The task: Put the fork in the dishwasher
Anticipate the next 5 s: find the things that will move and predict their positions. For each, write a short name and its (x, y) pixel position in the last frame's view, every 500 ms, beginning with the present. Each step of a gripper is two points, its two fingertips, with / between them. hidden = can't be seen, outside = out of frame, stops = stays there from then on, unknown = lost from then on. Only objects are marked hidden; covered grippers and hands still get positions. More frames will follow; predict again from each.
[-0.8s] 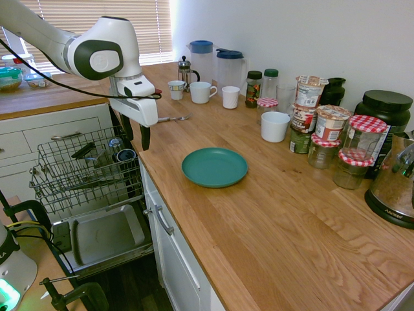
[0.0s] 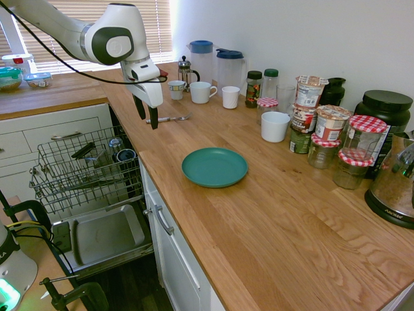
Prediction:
silver fork: (168, 119) (168, 119) (168, 119) (168, 119) (168, 119) (168, 119) (168, 119) (166, 119) (152, 113) (139, 108) (114, 110)
gripper: (156, 125)/(146, 116) (165, 116)/(159, 108) (173, 117)/(170, 110) (172, 120)/(170, 113) (172, 122)/(170, 115) (173, 122)/(171, 115) (173, 120)/(171, 117) (172, 119)/(172, 119) (163, 108)/(163, 107) (141, 104)/(141, 104) (116, 110)/(116, 110)

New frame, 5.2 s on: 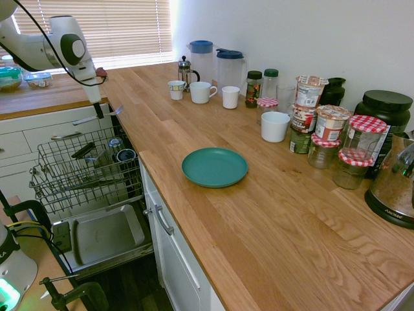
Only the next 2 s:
silver fork: (98, 117) (68, 140) (76, 157) (82, 165) (87, 172)
gripper: (100, 116)/(100, 116) (72, 138)/(72, 138) (80, 155)/(79, 155) (89, 166)/(88, 166) (92, 175)/(92, 175)

